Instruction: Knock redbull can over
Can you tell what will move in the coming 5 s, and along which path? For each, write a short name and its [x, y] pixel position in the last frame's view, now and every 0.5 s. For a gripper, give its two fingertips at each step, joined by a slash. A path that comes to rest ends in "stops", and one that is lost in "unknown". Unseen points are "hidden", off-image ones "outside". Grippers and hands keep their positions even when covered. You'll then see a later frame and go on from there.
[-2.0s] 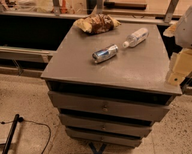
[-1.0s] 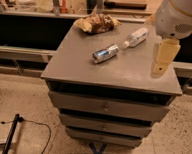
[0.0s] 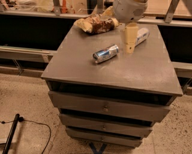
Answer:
blue and silver Red Bull can: [105, 54] [105, 54] [105, 54] [105, 54] [105, 54] [107, 55] [112, 59] [119, 48] [126, 36] [128, 27] [121, 22]
robot gripper with yellow fingers: [101, 18]/[129, 54] [94, 25]/[119, 56] [91, 32]/[115, 60] [93, 38]/[116, 65] [94, 42]/[117, 67] [97, 49]/[115, 68] [103, 56]/[112, 68] [110, 44]/[117, 57] [117, 33]/[122, 45] [119, 23]/[124, 36] [113, 17]/[117, 31]

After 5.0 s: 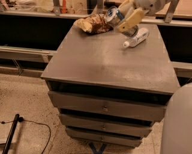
blue and silver Red Bull can: [121, 22] [114, 19] [110, 24] [109, 41] [104, 49] [98, 53] [95, 56] [93, 57] [93, 56] [92, 56] [89, 57]
robot gripper with yellow fingers: [113, 17]/[117, 31] [104, 16]/[108, 29] [99, 22]/[103, 33] [99, 38]/[104, 51] [95, 47]/[101, 59] [90, 51]/[97, 63] [87, 53]/[95, 65] [85, 54]/[93, 66] [85, 53]/[92, 65] [85, 50]/[95, 65] [83, 41]/[103, 68]

